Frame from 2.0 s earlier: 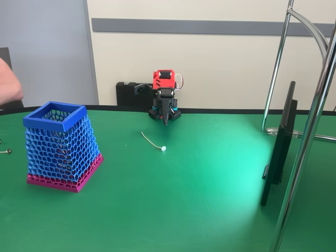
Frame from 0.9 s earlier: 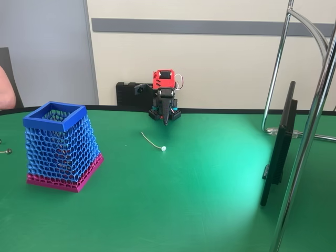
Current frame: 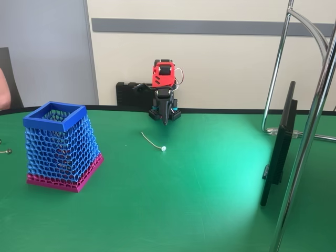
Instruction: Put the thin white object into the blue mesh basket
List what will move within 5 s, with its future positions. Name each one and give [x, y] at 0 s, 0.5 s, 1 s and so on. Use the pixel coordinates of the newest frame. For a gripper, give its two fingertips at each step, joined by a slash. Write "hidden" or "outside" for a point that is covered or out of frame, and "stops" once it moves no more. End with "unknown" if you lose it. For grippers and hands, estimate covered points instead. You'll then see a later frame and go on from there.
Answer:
black robot gripper: [165, 124]/[166, 124] [162, 126]/[163, 127] [159, 131]/[160, 131] [158, 138]/[160, 138] [156, 143]/[160, 142] [158, 146]/[162, 145] [159, 148]/[163, 146] [160, 147]/[164, 146] stops

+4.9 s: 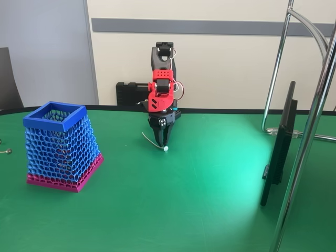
thin white mushroom: [155, 143] [155, 143] [155, 143] [155, 143] [155, 143] [156, 143] [154, 140] [140, 125] [126, 109] [111, 98] [88, 105]
black robot gripper: [161, 147]/[165, 146] [161, 148]/[164, 147] [160, 149]/[164, 147] [160, 150]/[164, 148] [160, 151]/[164, 149] [161, 151]/[164, 149] [160, 147]/[161, 146] [149, 128]/[151, 127] [139, 108]/[141, 109] [125, 93]/[127, 95] [96, 96]/[98, 101]

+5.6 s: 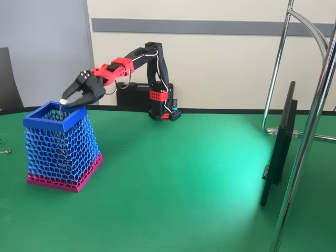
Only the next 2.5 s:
thin white mushroom: [61, 113] [62, 132] [63, 151] [64, 166] stops
black robot gripper: [62, 99]/[64, 108] [95, 105]/[96, 111] [127, 111]/[129, 114] [154, 118]/[155, 119] [160, 126]/[161, 127] [162, 123]/[162, 124]

